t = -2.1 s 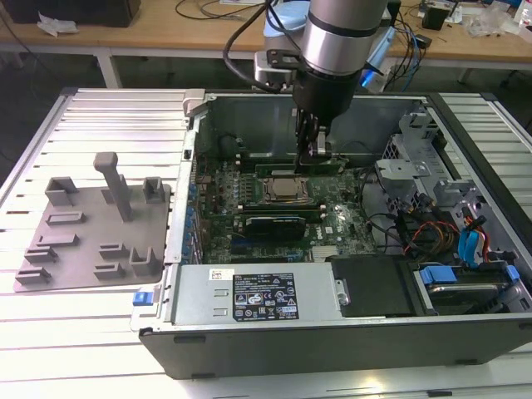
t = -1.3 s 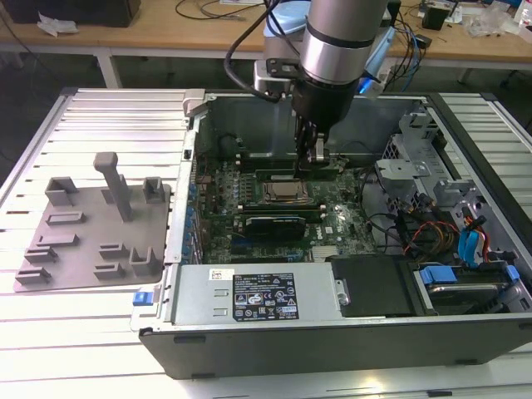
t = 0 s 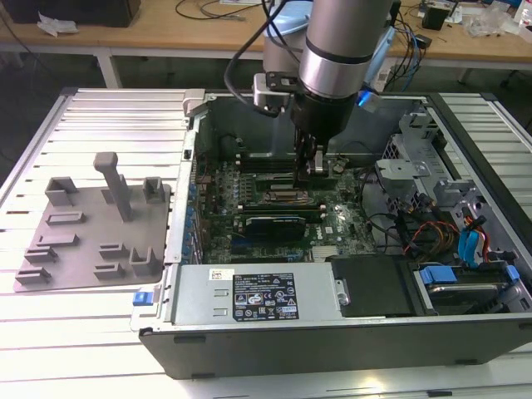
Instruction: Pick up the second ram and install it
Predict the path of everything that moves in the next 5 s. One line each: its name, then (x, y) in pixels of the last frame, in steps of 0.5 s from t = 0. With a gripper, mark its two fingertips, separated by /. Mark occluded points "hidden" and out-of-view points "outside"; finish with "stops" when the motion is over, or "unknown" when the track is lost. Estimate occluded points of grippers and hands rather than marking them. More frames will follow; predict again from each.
green RAM stick: (296, 185) (296, 187) (295, 189) (292, 191) (290, 193) (288, 196) (285, 198) (284, 199) (283, 201) stops
gripper: (298, 185)/(298, 186) (298, 189)/(298, 189) (298, 190)/(298, 190) (297, 192)/(298, 192) (296, 195)/(296, 195) (292, 196)/(292, 197) (286, 200)/(286, 200) (284, 202)/(284, 202) stops

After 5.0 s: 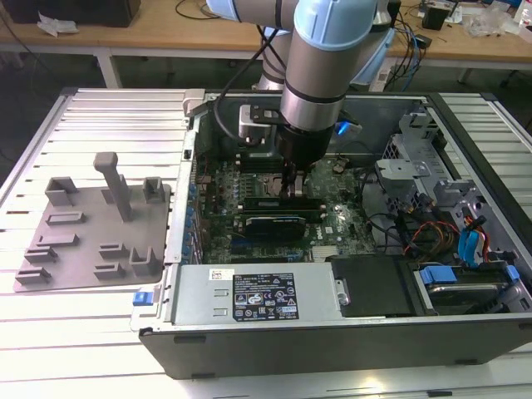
gripper: (284, 205)/(284, 205) (284, 205)/(284, 206) (284, 206)/(284, 206) (284, 206)/(284, 206) (284, 206)/(284, 206) (283, 207)/(283, 208) (283, 205)/(284, 209) (285, 192)/(285, 196) (287, 185)/(287, 185) stops

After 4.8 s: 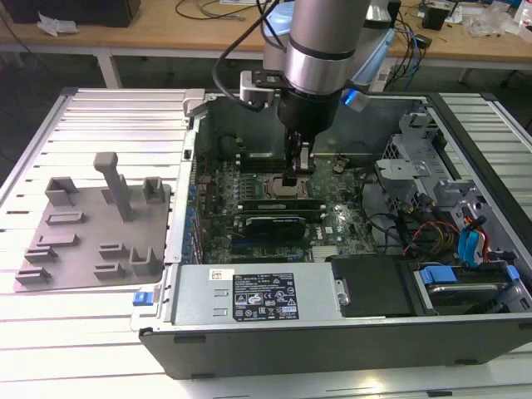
gripper: (287, 185)/(287, 185) (306, 188)/(306, 188) (314, 193)/(314, 193) (315, 197)/(315, 197) (313, 203)/(313, 203) (313, 203)/(313, 203) (307, 199)/(307, 199) (292, 201)/(292, 201) (273, 202)/(273, 202) (265, 204)/(265, 204) (265, 205)/(265, 205)

